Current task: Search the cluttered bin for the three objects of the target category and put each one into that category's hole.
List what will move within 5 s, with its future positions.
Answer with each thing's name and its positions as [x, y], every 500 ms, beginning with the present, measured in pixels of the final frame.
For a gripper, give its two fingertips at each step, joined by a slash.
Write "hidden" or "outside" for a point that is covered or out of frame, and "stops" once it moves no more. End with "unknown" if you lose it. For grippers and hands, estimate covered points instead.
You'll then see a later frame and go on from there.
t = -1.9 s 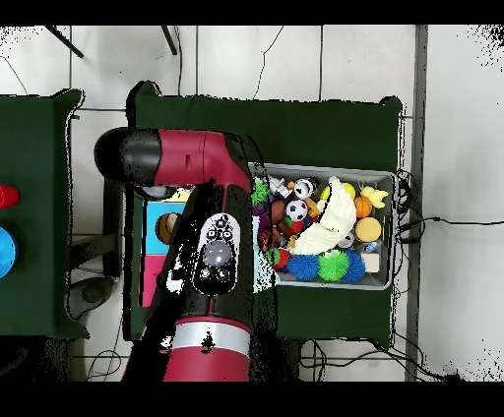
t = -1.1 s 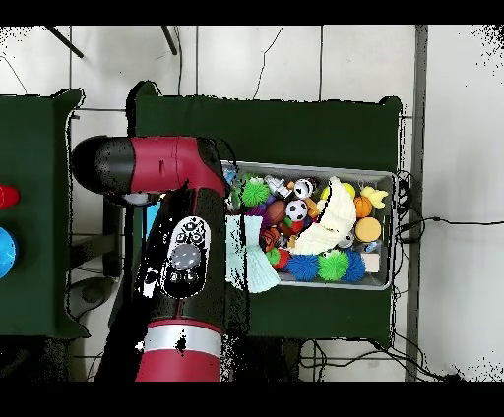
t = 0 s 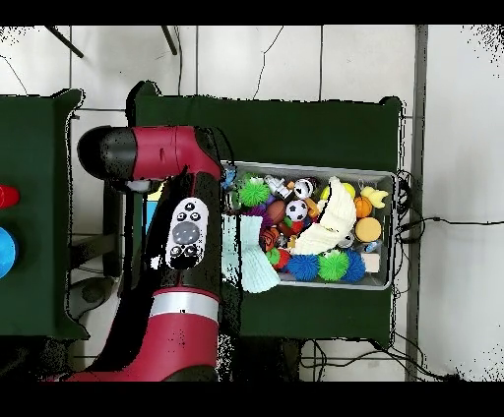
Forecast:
gripper: [171, 171]/[174, 171] [170, 171]/[179, 172] [171, 171]/[179, 172] [171, 173]/[179, 174] [167, 168]/[178, 171] [173, 157]/[173, 157] [170, 154]/[177, 155] [166, 156]/[184, 160] [176, 161]/[176, 161] [183, 158]/[183, 158] [193, 152]/[193, 152]

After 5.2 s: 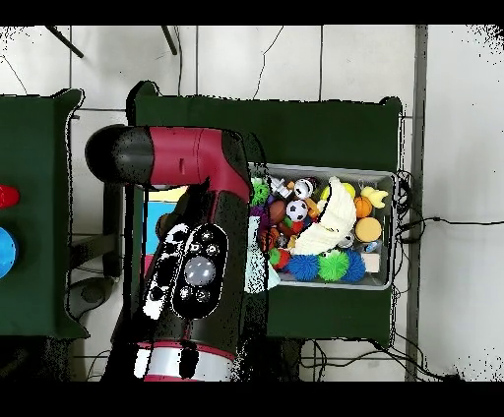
gripper: [196, 154]/[196, 154] [204, 159]/[204, 159] [211, 158]/[211, 158] [212, 160]/[212, 160] [211, 159]/[211, 159] [211, 157]/[211, 157] [207, 162]/[207, 162] [193, 164]/[193, 164] [188, 168]/[188, 168] stops

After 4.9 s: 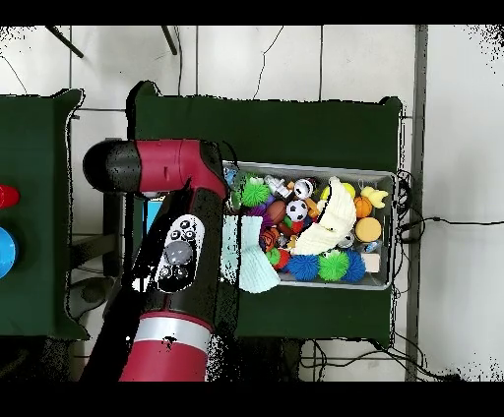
gripper: [187, 164]/[187, 164] [186, 162]/[186, 162] [187, 162]/[187, 162] [189, 164]/[189, 164] [190, 172]/[190, 172] [187, 172]/[187, 172] [185, 171]/[185, 171] [193, 175]/[193, 175] [198, 175]/[198, 175] [196, 174]/[196, 174] [187, 175]/[187, 175]

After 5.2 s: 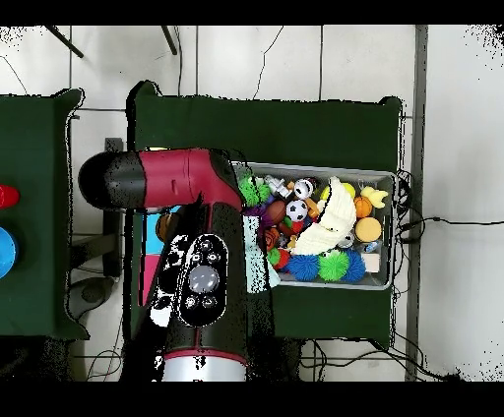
gripper: [183, 175]/[183, 175] [180, 171]/[180, 171] [186, 173]/[186, 173] [205, 174]/[205, 174] [208, 184]/[208, 184] [205, 180]/[205, 180] [204, 180]/[204, 180] [200, 182]/[200, 182] [187, 185]/[187, 185] [180, 186]/[180, 186] [180, 185]/[180, 185]

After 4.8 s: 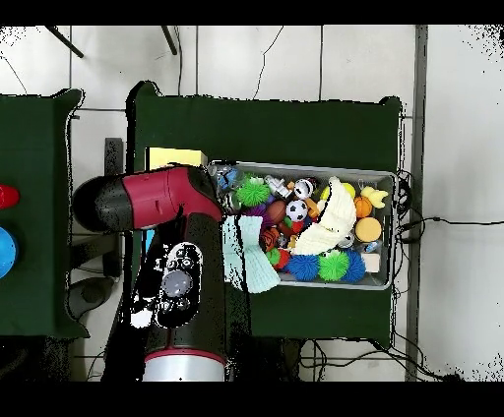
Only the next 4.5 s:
gripper: [180, 186]/[180, 186] [183, 183]/[183, 183] [185, 180]/[185, 180] [185, 180]/[185, 180] [187, 175]/[187, 175] [196, 168]/[196, 168] [240, 157]/[240, 157] [295, 157]/[295, 157] [330, 165]/[330, 165] [323, 178]/[323, 178]

